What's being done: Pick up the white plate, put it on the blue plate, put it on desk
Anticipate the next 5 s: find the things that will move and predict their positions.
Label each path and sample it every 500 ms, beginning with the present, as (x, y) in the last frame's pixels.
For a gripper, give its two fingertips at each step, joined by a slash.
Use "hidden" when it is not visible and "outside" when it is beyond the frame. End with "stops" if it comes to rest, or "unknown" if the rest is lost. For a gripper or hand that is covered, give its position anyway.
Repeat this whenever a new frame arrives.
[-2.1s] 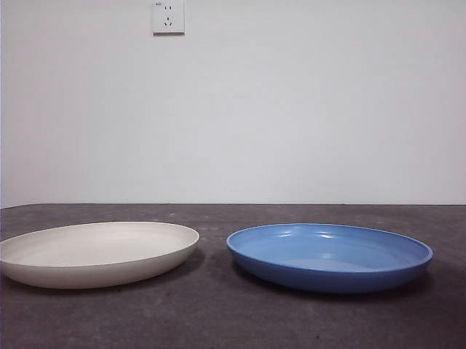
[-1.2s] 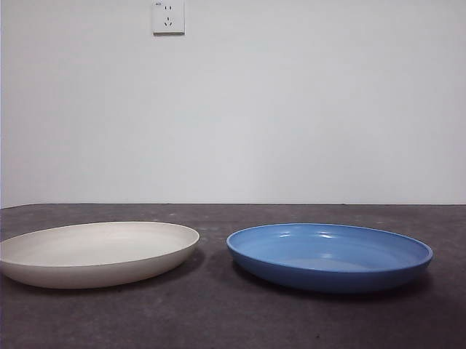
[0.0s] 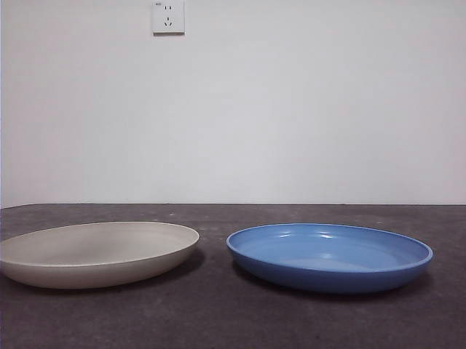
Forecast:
white plate: (98, 254) (98, 254) (98, 254) (98, 254) (98, 254) (98, 254) (98, 254) (98, 254) (104, 252) (112, 236) (157, 196)
left gripper: outside (76, 4)/(73, 9) (78, 2)/(54, 21) (82, 12)/(31, 55) (87, 76)/(26, 141) (80, 156)/(11, 212) (78, 191)/(7, 243) (75, 210)/(9, 251) (56, 230)/(20, 246) (40, 230)/(25, 234) (82, 189)/(68, 195)

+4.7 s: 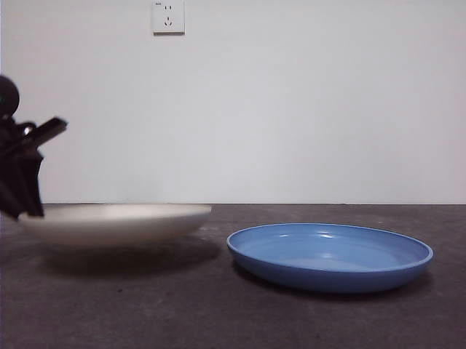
white plate: (115, 224) (194, 173) (271, 195) (331, 219) (328, 241) (320, 241) (296, 244) stops
blue plate: (329, 258) (329, 258) (329, 258) (329, 258) (328, 258) (321, 257) (298, 260) stops
left gripper: (40, 217)/(23, 222) (118, 166)/(108, 172) (187, 186)/(177, 192) (240, 208)/(230, 214) (241, 227)/(228, 234) (256, 213)/(226, 233) (285, 183)/(221, 220) (283, 136)/(221, 178) (271, 56)/(209, 108) outside outside

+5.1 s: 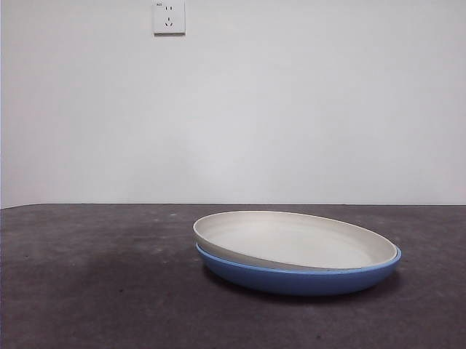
white plate: (294, 246) (294, 246) (294, 246) (294, 246) (294, 246) (292, 246) (293, 247) (274, 218) (244, 209) (234, 235) (232, 246)
blue plate: (298, 260) (298, 260) (298, 260) (298, 260) (298, 260) (296, 260) (298, 263) (277, 234) (247, 225) (238, 250) (235, 261)
right gripper: outside outside (375, 64)/(446, 131) (341, 168)/(413, 222) (326, 217)/(398, 265) (346, 235)/(384, 255) (374, 254)/(383, 257) (353, 232)/(361, 235) (325, 224)/(333, 227) (319, 244)/(328, 247) (306, 241)/(337, 258)

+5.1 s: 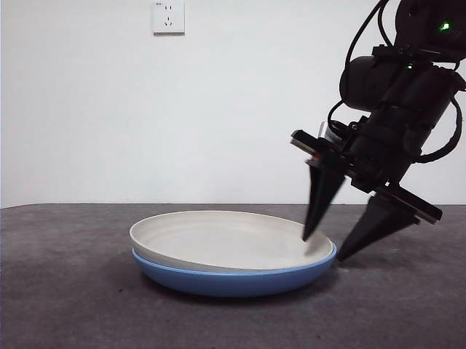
right gripper: (304, 240)/(339, 259) (304, 169)/(373, 208) (352, 38)/(429, 97) outside outside outside outside outside outside outside outside

